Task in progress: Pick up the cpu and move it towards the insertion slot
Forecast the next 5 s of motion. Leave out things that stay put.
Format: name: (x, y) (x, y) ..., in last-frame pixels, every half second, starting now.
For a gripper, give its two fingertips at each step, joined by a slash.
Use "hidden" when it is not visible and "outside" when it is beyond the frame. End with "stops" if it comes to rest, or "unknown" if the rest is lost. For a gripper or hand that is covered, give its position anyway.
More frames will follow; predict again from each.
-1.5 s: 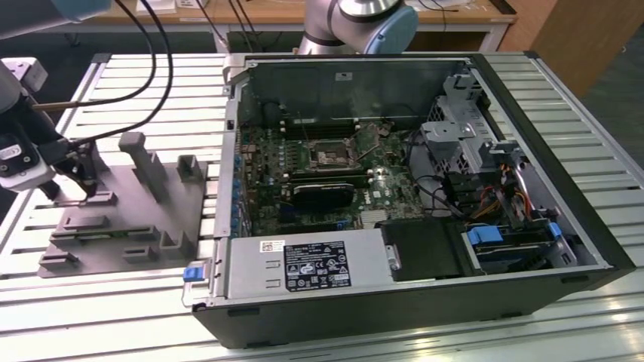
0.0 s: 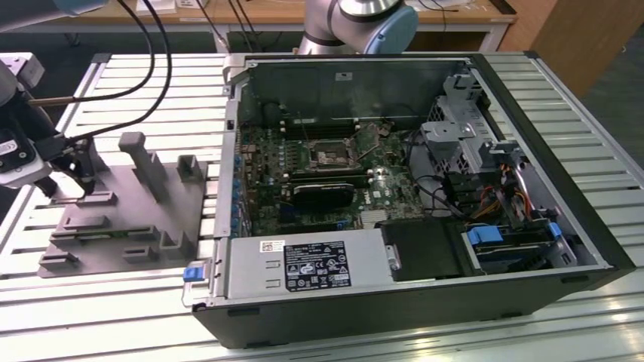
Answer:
silver square CPU chip: (67, 188) (66, 187) (65, 185) (64, 184) (63, 182) (61, 181) (60, 179) (59, 177) (57, 176) stops
gripper: (90, 190)/(58, 193) (89, 189)/(57, 192) (88, 188)/(56, 190) (87, 187)/(54, 189) (85, 185)/(52, 187) (84, 184)/(51, 186) (83, 182)/(49, 184) (82, 181)/(48, 183) (81, 179)/(47, 181) stops

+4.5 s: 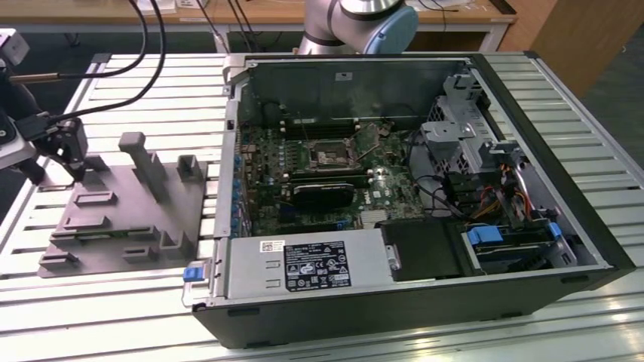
silver square CPU chip: (56, 175) (55, 173) (53, 170) (51, 168) (49, 166) (47, 163) (44, 161) (41, 158) (37, 155) (33, 151) (29, 146)
gripper: (80, 178)/(46, 180) (78, 176)/(44, 178) (76, 174)/(41, 176) (75, 172)/(40, 174) (73, 169)/(37, 172) (71, 167)/(35, 169) (68, 164)/(32, 166) (65, 160)/(29, 163) (62, 156)/(24, 158) (58, 152)/(20, 154) (55, 148)/(17, 150)

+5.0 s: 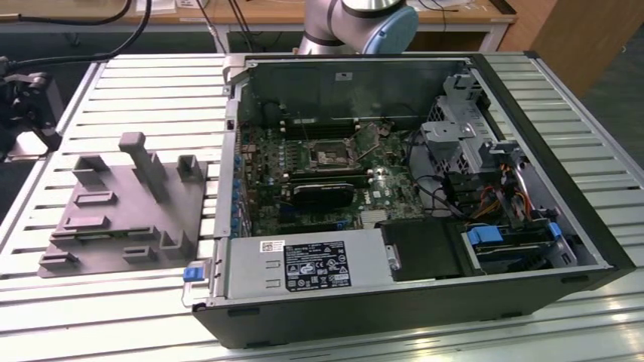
silver square CPU chip: (29, 146) (26, 142) (23, 139) (21, 135) (18, 132) (15, 129) (11, 124) (5, 116) (1, 109) (0, 104) (0, 99)
gripper: (55, 148)/(17, 150) (52, 144)/(14, 146) (50, 141)/(11, 143) (47, 137)/(8, 139) (45, 134)/(6, 136) (43, 132)/(3, 133) (41, 129)/outside (32, 118)/outside (25, 110)/outside (20, 104)/outside (21, 101)/outside

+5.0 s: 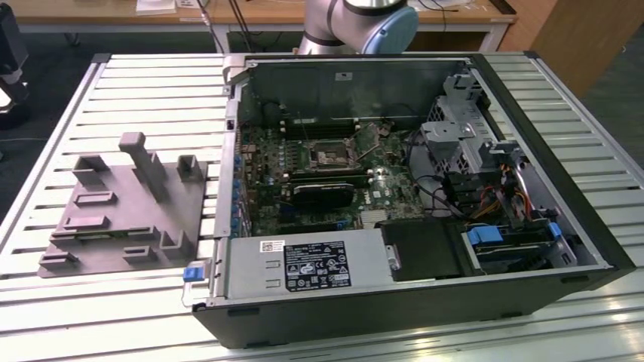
silver square CPU chip: (0, 99) (2, 98) (7, 98) (14, 98) (18, 97) (22, 97) (26, 97) (29, 97) (33, 97) (36, 97) (39, 97)
gripper: (21, 101)/outside (29, 101)/outside (36, 101)/outside (43, 101)/outside (49, 100)/(6, 102) (53, 100)/(9, 102) (56, 100)/(13, 102) (58, 100)/(15, 102) (62, 100)/(18, 102) (65, 100)/(22, 102) (68, 100)/(25, 102)

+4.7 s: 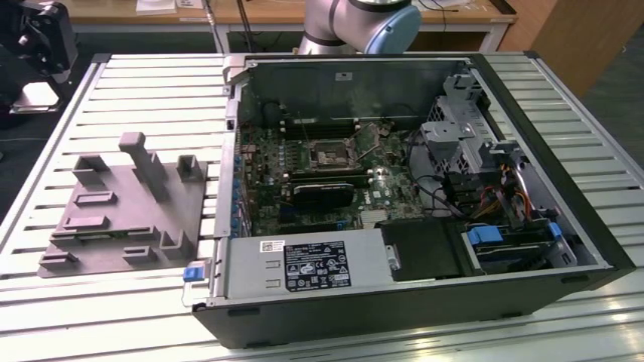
silver square CPU chip: (37, 97) (40, 97) (44, 97) (47, 97) (50, 96) (54, 96) (57, 96) (60, 96) (62, 96) (65, 96) (68, 96)
gripper: (66, 100)/(23, 102) (69, 100)/(26, 102) (72, 100)/(29, 102) (76, 100)/(33, 101) (79, 100)/(36, 101) (82, 100)/(39, 101) (85, 100)/(42, 101) (88, 99)/(45, 101) (90, 99)/(48, 101) (93, 99)/(51, 101) (96, 99)/(54, 101)

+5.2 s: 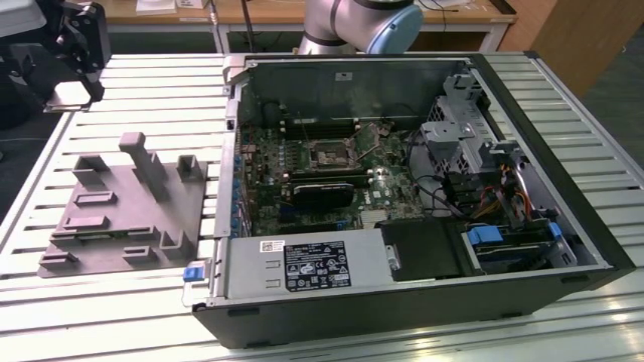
silver square CPU chip: (69, 96) (72, 96) (75, 95) (77, 95) (80, 95) (82, 95) (85, 95) (87, 95) (89, 95) stops
gripper: (97, 99)/(55, 101) (99, 99)/(57, 101) (101, 99)/(59, 101) (104, 99)/(62, 101) (107, 99)/(65, 101) (109, 99)/(67, 100) (112, 99)/(70, 100) (114, 99)/(72, 100) (115, 99)/(74, 100) stops

